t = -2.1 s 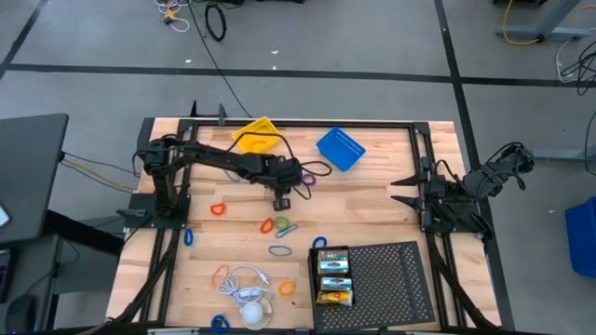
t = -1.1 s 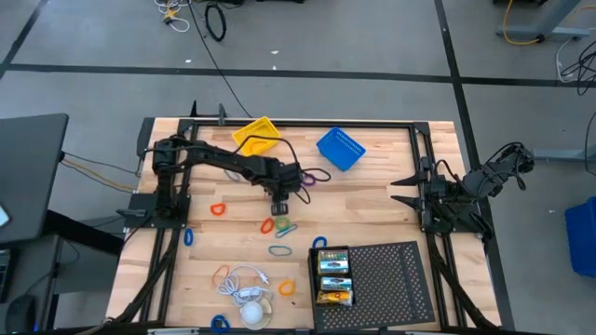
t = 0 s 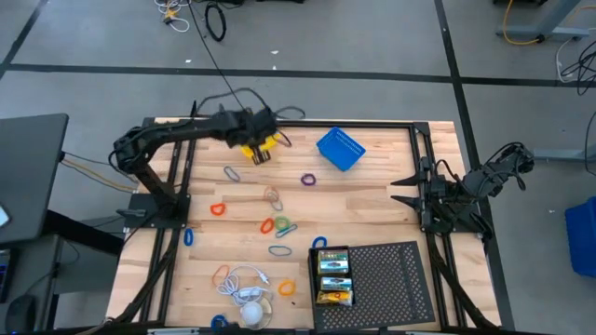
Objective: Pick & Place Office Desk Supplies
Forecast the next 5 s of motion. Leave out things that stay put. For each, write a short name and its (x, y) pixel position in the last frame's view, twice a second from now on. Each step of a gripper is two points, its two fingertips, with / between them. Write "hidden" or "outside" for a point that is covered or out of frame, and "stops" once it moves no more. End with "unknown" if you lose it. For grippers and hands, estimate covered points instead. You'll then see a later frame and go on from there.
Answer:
robot's left gripper: (260, 137)/(260, 137) (254, 135)/(254, 135) (256, 138)/(259, 144) (260, 156)/(262, 166) (245, 174)/(248, 185) (231, 175)/(234, 186) (234, 177)/(237, 187) (236, 185)/(236, 185) (249, 174)/(250, 175) (233, 185)/(235, 192) (231, 182)/(234, 193)

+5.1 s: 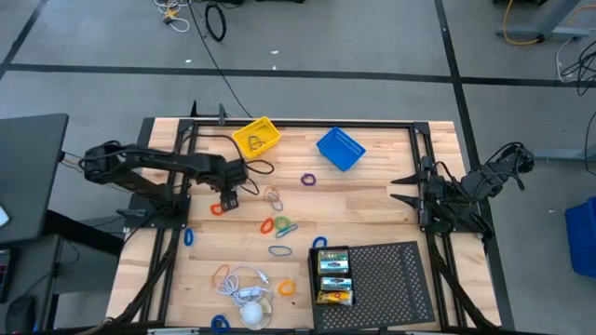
robot's left gripper: (230, 184)/(233, 195) (229, 190)/(230, 192) (235, 182)/(235, 182) (234, 179)/(235, 181) (233, 172)/(238, 181) (233, 180)/(236, 186) (235, 177)/(235, 178) (249, 153)/(249, 153) (255, 136)/(255, 136) (256, 135)/(259, 142) (267, 148)/(270, 158)

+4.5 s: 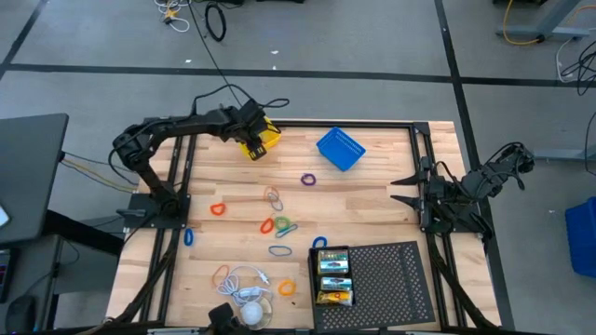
thin orange rubber band: (271, 194) hidden hidden hidden hidden hidden hidden hidden (273, 167) (273, 171) hidden
thin gray rubber band: (276, 202) (276, 202) (276, 202) (276, 202) (277, 201) hidden hidden (276, 164) (277, 168) (278, 174) hidden
robot's left gripper: (256, 135)/(259, 142) (267, 148)/(270, 158) (279, 185)/(277, 196) (279, 193)/(278, 203) (279, 197)/(278, 200) (281, 199)/(281, 199) (271, 160)/(271, 160) (272, 159)/(272, 160) (274, 162)/(274, 162) (276, 162)/(276, 166) (282, 182)/(282, 186)

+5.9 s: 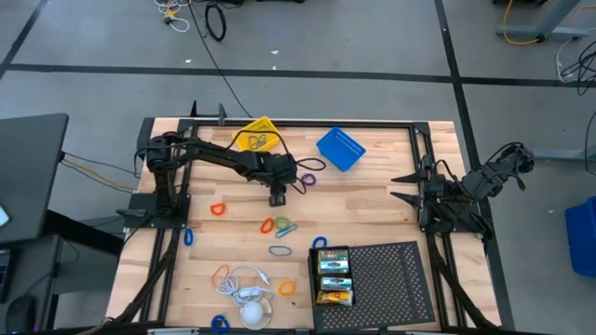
robot's left gripper: (284, 179)/(284, 186) (285, 181)/(285, 182) (287, 174)/(287, 174) (286, 180)/(287, 187) (288, 175)/(288, 183) (288, 181)/(288, 181) (281, 165)/(281, 165) (257, 136)/(257, 136) (259, 138)/(261, 143) (272, 151)/(274, 162) (282, 166)/(285, 177)

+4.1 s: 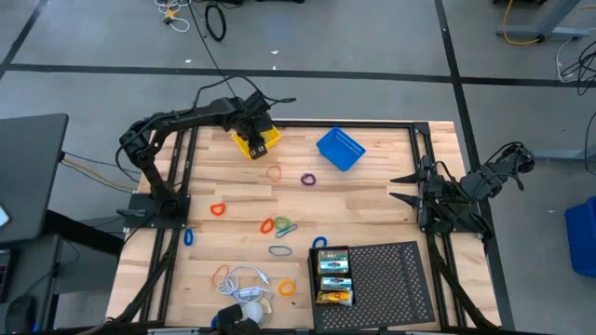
robot's left gripper: (260, 138)/(262, 145) (276, 155)/(279, 165) (281, 167)/(284, 178) (276, 171)/(279, 181) (278, 170)/(281, 177) (282, 174)/(284, 184) (280, 179)/(282, 186) (280, 182)/(280, 182) (274, 163)/(274, 163) (256, 141)/(256, 141) (256, 138)/(259, 143)

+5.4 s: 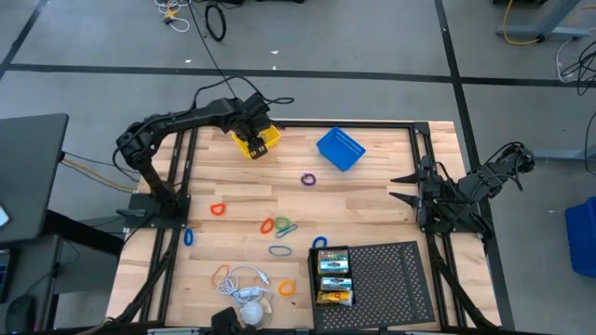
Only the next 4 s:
robot's left gripper: (256, 136)/(261, 146) (254, 134)/(259, 144) (270, 165)/(271, 178) (287, 212)/(287, 224) (293, 227)/(292, 238) (294, 225)/(293, 231) (298, 224)/(298, 224) (285, 185)/(285, 185) (284, 146)/(284, 146)

